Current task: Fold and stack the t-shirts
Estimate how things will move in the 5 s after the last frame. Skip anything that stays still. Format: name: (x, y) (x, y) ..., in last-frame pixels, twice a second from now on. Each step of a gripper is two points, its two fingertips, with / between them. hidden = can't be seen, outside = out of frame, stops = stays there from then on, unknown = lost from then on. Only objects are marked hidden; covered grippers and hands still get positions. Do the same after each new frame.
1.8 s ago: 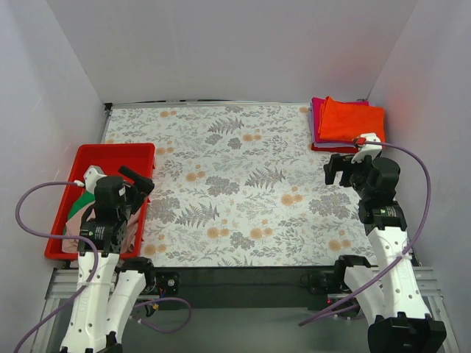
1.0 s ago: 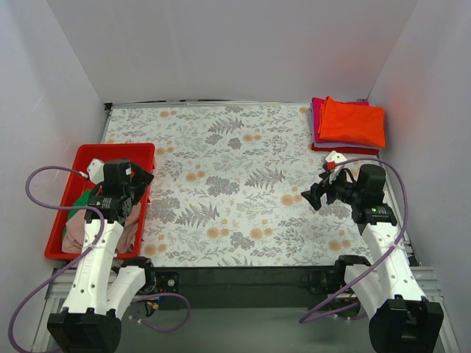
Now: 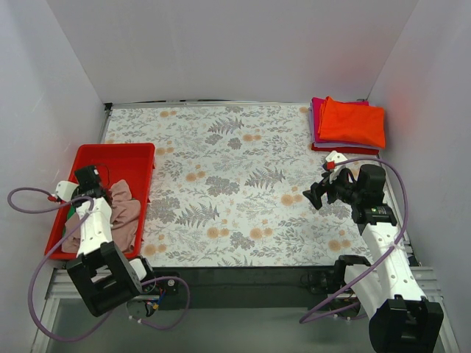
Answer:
dusty pink t-shirt: (104, 222) (120, 190) (158, 147) (247, 158) (278, 190) (268, 200) (268, 200) (268, 200) (268, 200) (270, 198) (278, 189)
robot's left gripper: (102, 208)/(102, 206) (110, 157)/(110, 155) (148, 86)/(149, 85) (258, 110)/(260, 109) (251, 167)/(253, 166) (208, 183)/(217, 178) (185, 180)/(196, 175) (157, 184)/(169, 178) (155, 188)/(167, 181) (169, 187)/(180, 183) (229, 206)/(239, 203)
robot's right gripper: (304, 191)/(321, 174) (306, 192)/(324, 176) (309, 191)/(327, 176) (310, 193)/(328, 178) (318, 188)/(336, 169) (300, 215)/(305, 194) (265, 227)/(254, 206) (244, 228)/(238, 216) (242, 228)/(238, 218) (241, 191)/(241, 191) (297, 136)/(297, 136)

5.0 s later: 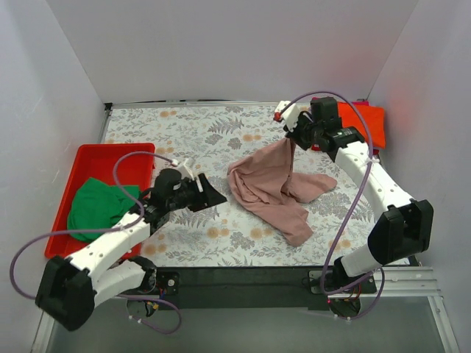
dusty pink t-shirt: (278, 189) (282, 188) (287, 186) (288, 182) (288, 182) (288, 181) (286, 176) (278, 153) (276, 170) (273, 186) (270, 195)
robot's left gripper: (217, 202)/(226, 198) (239, 207)/(251, 206) (244, 204)/(255, 202) (244, 193)/(245, 193) (244, 189)/(253, 187) (249, 197)/(252, 196) (244, 187)/(246, 187) (204, 140)/(205, 139) (180, 125)/(182, 125) (174, 124)/(176, 125) (199, 153)/(213, 147)
robot's right gripper: (292, 137)/(292, 137) (301, 135)/(301, 135) (302, 132)/(302, 132) (306, 131)/(306, 131) (309, 130)/(309, 130) (310, 131)/(310, 131) (316, 128)/(316, 128) (346, 109)/(346, 109) (387, 109)/(387, 109) (387, 106)/(387, 106) (312, 138)/(324, 128)

